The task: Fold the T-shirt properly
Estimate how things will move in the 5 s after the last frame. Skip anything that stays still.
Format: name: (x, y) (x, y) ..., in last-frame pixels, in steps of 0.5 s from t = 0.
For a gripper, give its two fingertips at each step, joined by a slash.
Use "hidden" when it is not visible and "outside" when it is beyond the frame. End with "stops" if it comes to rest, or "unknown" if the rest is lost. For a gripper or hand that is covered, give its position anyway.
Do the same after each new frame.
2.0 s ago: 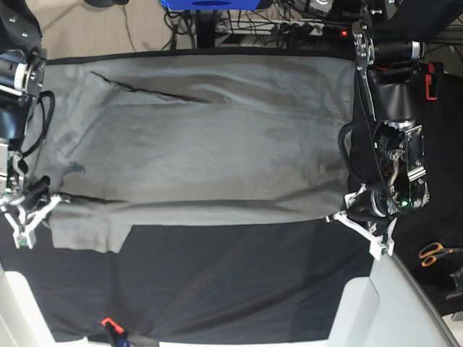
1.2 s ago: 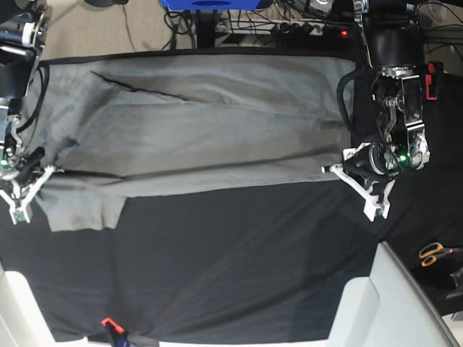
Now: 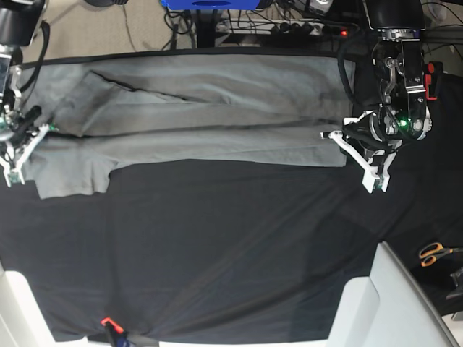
robot's left gripper: (344, 150)/(342, 150) (347, 146)/(345, 146) stops
robot's right gripper: (29, 155)/(28, 155) (35, 146)/(34, 146) (35, 143)/(34, 143) (23, 168)/outside (56, 202)/(29, 201) (52, 195)/(38, 195) (45, 195)/(45, 195) (47, 197)/(27, 195) (55, 195)/(35, 192) (46, 193)/(45, 193) (34, 191)/(34, 191)

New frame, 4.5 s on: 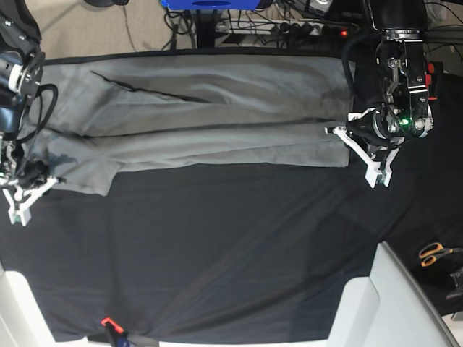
robot's left gripper: (348, 143)/(347, 143) (347, 144)/(346, 144) (348, 142)/(347, 142) (342, 134)/(341, 134) (342, 134)/(341, 134) (352, 139)/(330, 136) (383, 137)/(359, 139) (373, 111)/(356, 111) (365, 111)/(342, 116) (346, 126)/(325, 132) (330, 123)/(329, 123)
robot's right gripper: (46, 193)/(45, 193) (34, 191)/(34, 191) (42, 150)/(41, 150) (36, 130)/(35, 130) (41, 123)/(39, 123) (48, 117)/(18, 119) (44, 126)/(14, 128) (46, 121)/(15, 121) (46, 120)/(14, 120) (50, 114)/(19, 114) (51, 114)/(20, 114)

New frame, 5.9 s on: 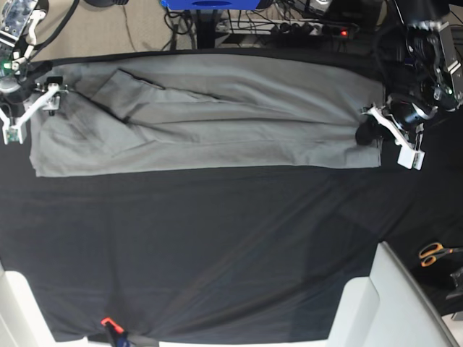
grey T-shirt: (203, 114) (178, 114) (161, 114) (152, 114) stops
robot's left gripper: (360, 142)/(359, 142) (311, 126)/(309, 126) (242, 136)/(239, 136) (194, 146)/(192, 146) (196, 142)/(194, 142) (183, 137)/(156, 132) (137, 138)/(108, 125) (229, 181)/(229, 181) (224, 136)/(224, 136) (199, 141)/(199, 141) (194, 147)/(194, 147)
robot's right gripper: (50, 118)/(19, 117) (49, 122)/(18, 121) (49, 122)/(18, 121) (49, 123)/(18, 123) (49, 123)/(18, 123) (49, 126)/(18, 125) (48, 127)/(17, 127) (49, 139)/(16, 140) (47, 137)/(24, 137) (36, 136)/(35, 136) (36, 135)/(35, 135)

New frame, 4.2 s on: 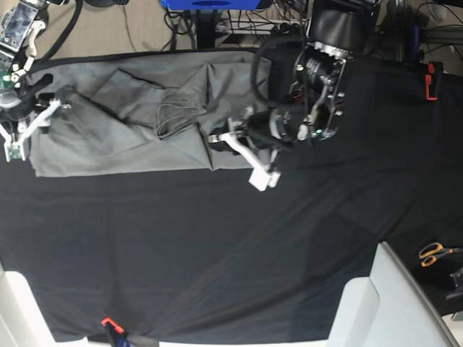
robot's left gripper: (212, 144)/(212, 145) (194, 141)/(194, 141) (189, 147)/(189, 147) (203, 148)/(203, 148) (202, 147)/(202, 147) (207, 141)/(207, 141) (189, 148)/(188, 149) (181, 163)/(180, 163) (172, 179)/(172, 179) (201, 130)/(201, 130) (211, 116)/(211, 116)
robot's right gripper: (45, 135)/(27, 136) (36, 136)/(35, 136) (25, 133)/(25, 133) (27, 133)/(26, 133) stops

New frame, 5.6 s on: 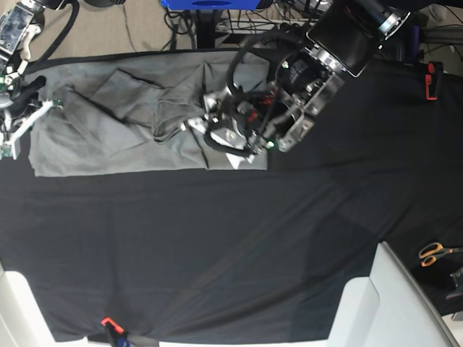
robot's left gripper: (205, 104)/(204, 104) (185, 91)/(185, 91) (158, 105)/(157, 105) (209, 109)/(209, 109) (202, 120)/(201, 120) (197, 126)/(196, 126) (192, 136)/(192, 136) (183, 164)/(183, 164) (159, 200)/(159, 200) (319, 155)/(319, 155) (358, 131)/(358, 131)
robot's right gripper: (29, 132)/(28, 132) (29, 132)/(28, 132) (28, 133)/(27, 133) (29, 133)/(28, 133) (29, 133)/(28, 133) (29, 133)/(28, 133) (28, 133)/(28, 133) (28, 137)/(27, 137) (29, 138)/(28, 138) (62, 104)/(61, 104) (130, 103)/(129, 103)

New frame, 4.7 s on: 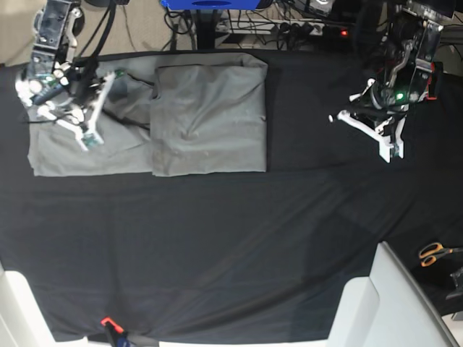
robot's left gripper: (357, 126)/(356, 126) (359, 132)/(359, 132) (403, 115)/(403, 115) (399, 113)/(399, 114) (399, 112)/(399, 112) (399, 111)/(398, 111) (399, 111)/(399, 111) (399, 111)/(399, 111) (399, 111)/(398, 111) (397, 104)/(397, 104) (397, 103)/(397, 103)
robot's right gripper: (99, 109)/(98, 109) (137, 89)/(130, 96) (162, 83)/(136, 105) (177, 71)/(152, 91) (181, 77)/(156, 96) (169, 86)/(167, 88) (148, 79)/(147, 80) (149, 67)/(148, 67) (151, 86)/(127, 101) (166, 143)/(145, 155) (175, 160)/(154, 171)

